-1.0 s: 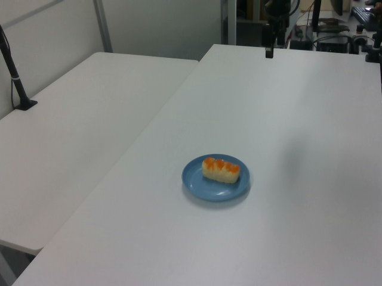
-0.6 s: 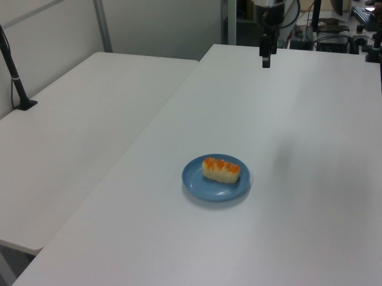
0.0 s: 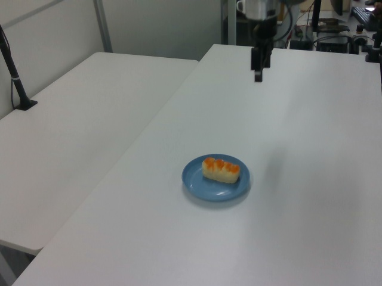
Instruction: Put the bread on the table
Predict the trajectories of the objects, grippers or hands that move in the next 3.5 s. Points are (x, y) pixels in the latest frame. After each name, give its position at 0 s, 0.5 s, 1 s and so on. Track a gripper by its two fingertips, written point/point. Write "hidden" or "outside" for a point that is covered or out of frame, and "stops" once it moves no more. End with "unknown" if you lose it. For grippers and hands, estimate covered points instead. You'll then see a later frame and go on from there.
bread roll with orange top: (221, 170) (221, 170) (221, 168) (219, 157) (229, 128) (245, 109) (248, 112) (248, 113)
gripper: (267, 68)/(260, 80) (241, 121)/(230, 137) (229, 157)/(216, 174) (221, 164)/(216, 170) (228, 123)/(225, 129) (248, 102)/(245, 108) (249, 101)/(243, 115) (272, 57)/(263, 69)

